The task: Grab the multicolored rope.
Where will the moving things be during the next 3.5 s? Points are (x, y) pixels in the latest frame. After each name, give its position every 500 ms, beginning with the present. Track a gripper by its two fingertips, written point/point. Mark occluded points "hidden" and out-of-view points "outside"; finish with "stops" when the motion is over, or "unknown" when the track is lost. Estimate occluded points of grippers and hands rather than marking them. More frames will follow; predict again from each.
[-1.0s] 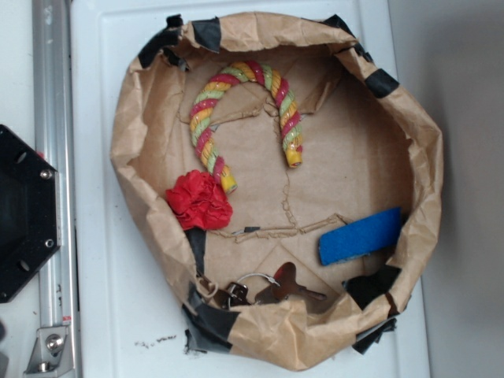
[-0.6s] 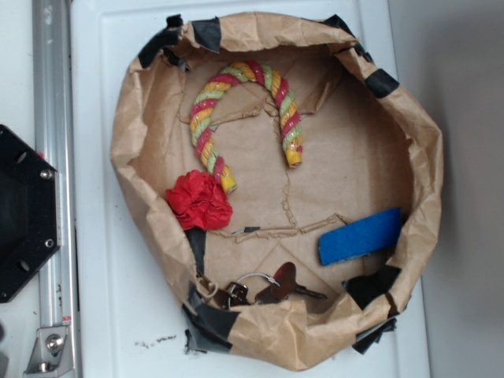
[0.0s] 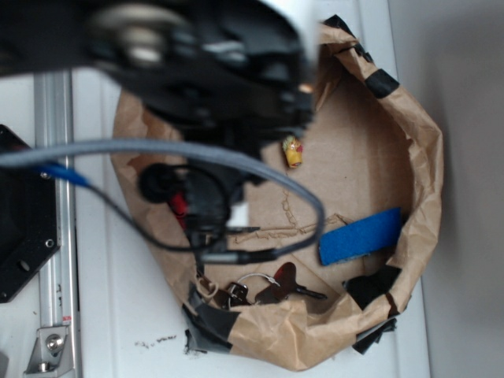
multicolored twisted rope: (243, 120) hidden (243, 120) (243, 120) (244, 120) (243, 121) (235, 126) (232, 128)
black robot gripper: (185, 142)/(248, 142) (240, 152)/(303, 157) (240, 146)/(301, 155) (249, 121)/(303, 142) (268, 117)/(314, 133) (282, 123)/(302, 126) (264, 140)/(283, 134) (262, 155)/(283, 147)

